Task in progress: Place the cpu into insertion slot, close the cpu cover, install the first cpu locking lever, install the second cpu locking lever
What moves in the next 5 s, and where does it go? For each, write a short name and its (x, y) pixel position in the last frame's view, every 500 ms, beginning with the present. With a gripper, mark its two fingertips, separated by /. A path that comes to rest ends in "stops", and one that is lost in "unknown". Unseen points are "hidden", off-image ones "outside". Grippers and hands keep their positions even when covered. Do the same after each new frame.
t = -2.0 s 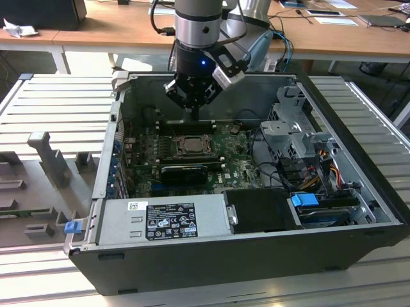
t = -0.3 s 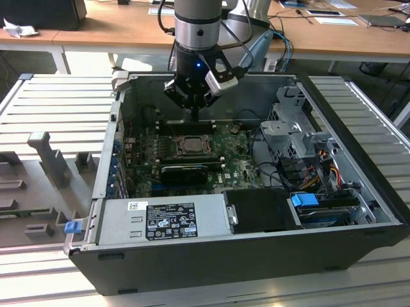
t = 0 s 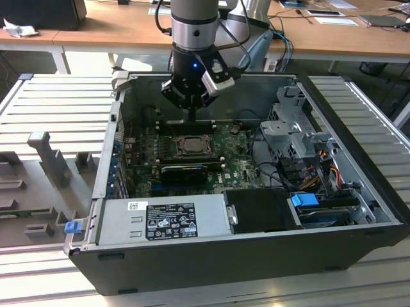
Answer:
gripper: (192, 122)/(192, 122) (190, 123)/(190, 123) (183, 123)/(183, 123) (179, 123)/(178, 123) (175, 124)/(175, 124) (172, 124)/(171, 124) (165, 124)/(164, 124) (160, 125)/(160, 125) (158, 125)/(158, 125) (158, 123)/(158, 123) (158, 122)/(158, 122)

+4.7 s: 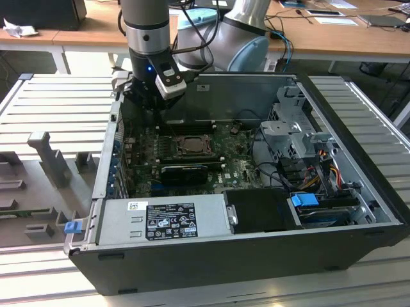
gripper: (158, 123)/(158, 123) (159, 121)/(158, 121) (162, 120)/(162, 120) (164, 120)/(164, 120) (165, 120)/(165, 120) (165, 120)/(165, 120) (166, 120)/(166, 120) (167, 120)/(167, 120) (169, 120)/(169, 120) stops

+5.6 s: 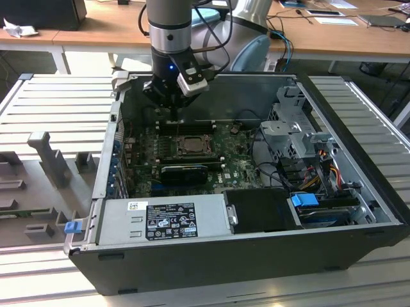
metal cpu locking lever: (178, 126) (184, 128) (190, 130) stops
gripper: (174, 120)/(174, 120) (176, 120)/(176, 120) (178, 120)/(178, 120) (179, 120)/(179, 120) (180, 120)/(180, 120) (181, 120)/(180, 120) (182, 119)/(182, 119) (183, 121)/(182, 121) (184, 124)/(184, 124) (188, 125)/(187, 125) (192, 126)/(191, 126)

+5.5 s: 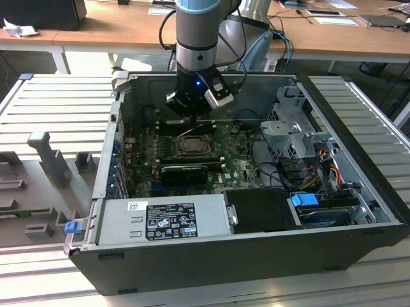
gripper: (193, 127)/(193, 127) (194, 128)/(194, 128) (197, 129)/(197, 129) (198, 130)/(198, 130) (198, 131)/(198, 131) (198, 132)/(198, 132) stops

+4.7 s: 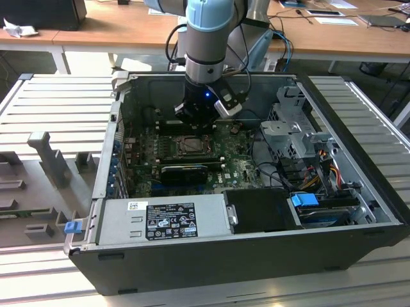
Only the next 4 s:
gripper: (198, 135)/(198, 135) (199, 134)/(198, 134) (199, 130)/(199, 130) (199, 131)/(199, 131) (199, 131)/(199, 131) (199, 132)/(199, 132) (199, 130)/(199, 130) (200, 125)/(200, 125) (200, 126)/(200, 126)

